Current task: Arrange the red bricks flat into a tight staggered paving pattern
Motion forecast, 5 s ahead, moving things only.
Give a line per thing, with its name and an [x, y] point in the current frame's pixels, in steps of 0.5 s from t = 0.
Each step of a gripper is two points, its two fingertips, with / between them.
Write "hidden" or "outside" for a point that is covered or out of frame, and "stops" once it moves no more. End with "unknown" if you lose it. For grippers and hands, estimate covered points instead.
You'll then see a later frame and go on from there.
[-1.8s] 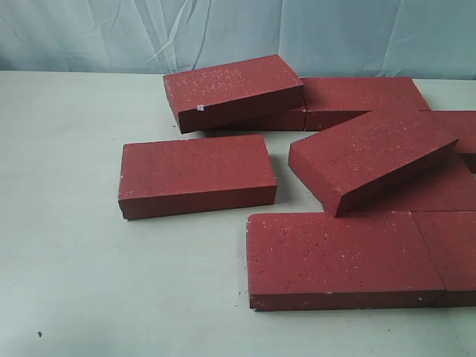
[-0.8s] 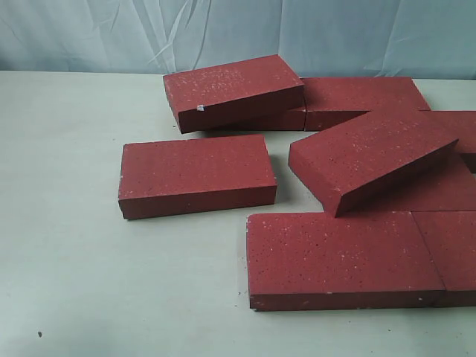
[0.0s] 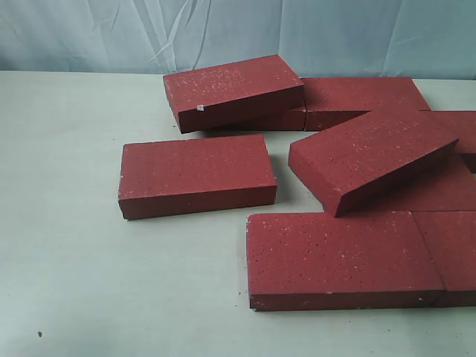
red brick: [372, 160] [372, 160] [372, 160] [372, 160] [372, 160] [372, 160] [372, 160] [372, 160] [347, 161] [297, 163] [253, 168]
red brick: [196, 176] [196, 176] [196, 176] [196, 176] [196, 176] [196, 176] [196, 176] [196, 176] [195, 176] [168, 174] [133, 170]
robot's right gripper: outside outside outside outside outside [465, 93]/[465, 93] [448, 100]/[448, 100] [464, 131]/[464, 131] [431, 151]/[431, 151] [378, 150]/[378, 150] [300, 163]/[300, 163]

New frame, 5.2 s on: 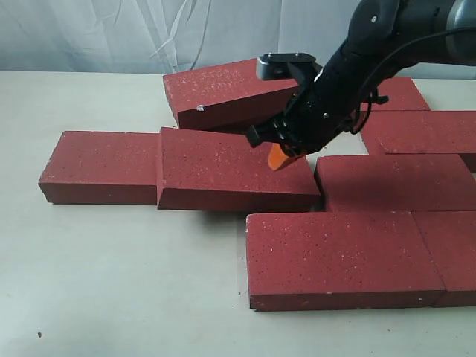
robot's right gripper: [272, 167]/[272, 167] [262, 156]/[262, 156] [211, 150]/[211, 150] [175, 132]/[175, 132] [303, 151]/[303, 151] [381, 164]/[381, 164] stops

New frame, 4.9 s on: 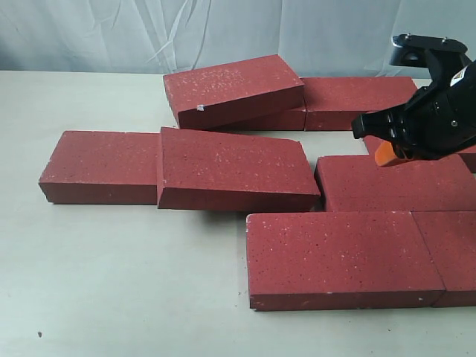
red brick: [237, 170] [237, 170] [237, 170] [237, 170] [233, 173] [215, 187] [200, 200] [189, 209] [187, 210] [199, 206] [202, 205]
red brick: [119, 168] [119, 168] [119, 168] [119, 168] [116, 171] [100, 183] [85, 194] [71, 204] stops
robot's left gripper: outside outside outside [71, 147]/[72, 147] [128, 162]/[128, 162] [109, 175]/[109, 175] [79, 195]/[80, 195] [68, 189]/[68, 189] [78, 191]/[78, 191] [113, 204]/[114, 205] [127, 166]/[127, 166]
robot's right gripper: [379, 162]/[379, 162] [378, 162]/[378, 162] [369, 162]/[369, 162] [361, 166]/[361, 166] stops

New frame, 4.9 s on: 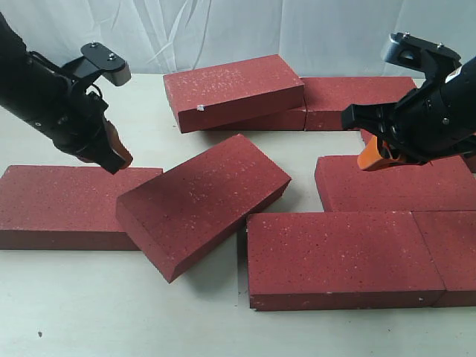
red brick: [202, 205] [202, 205] [214, 192] [230, 175] [221, 176] [208, 182] [207, 186] [226, 168] stops
red brick: [71, 208] [71, 208] [73, 205] [82, 202] [72, 207] [59, 214] [55, 221] [65, 217] stops
robot's left gripper: [129, 163]/[129, 163] [98, 194]/[98, 195] [144, 226]/[144, 226] [168, 156]/[168, 156] [124, 164]/[125, 164] [82, 214]/[82, 214] [109, 216]/[110, 216] [151, 155]/[151, 155] [156, 179]/[156, 179] [205, 203]/[205, 204] [196, 226]/[196, 226]

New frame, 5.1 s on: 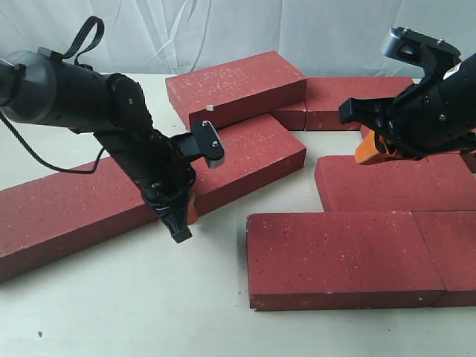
red brick: [228, 164] [225, 159] [215, 149] [212, 147] [210, 146] stops
robot's left gripper: [194, 222]/[194, 222] [190, 206]/[190, 207] [182, 173]/[182, 173] [184, 163]/[184, 164] [211, 182]/[211, 182] [221, 178]/[221, 178] [227, 167]/[227, 167] [228, 168]/[228, 168] [231, 170]/[231, 170] [171, 119]/[172, 119] [144, 108]/[145, 108]

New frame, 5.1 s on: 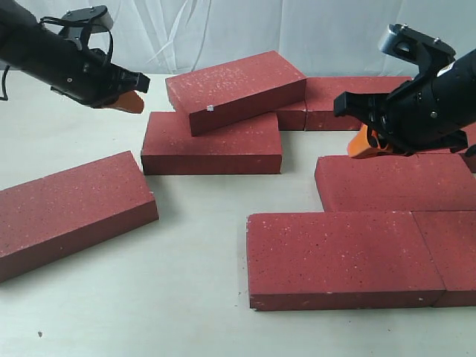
red brick: [211, 143] [211, 143] [211, 143] [211, 143] [211, 143] [211, 143] [211, 143] [223, 144] [240, 144] [257, 144] [274, 144]
robot's left gripper: [144, 108]/[144, 108] [196, 120]/[196, 120] [214, 127]/[214, 127] [203, 107]/[204, 107] [198, 96]/[198, 96] [147, 98]/[147, 98] [133, 130]/[133, 130] [152, 144]/[152, 144] [176, 143]/[176, 143] [190, 140]/[190, 140] [205, 147]/[205, 147]

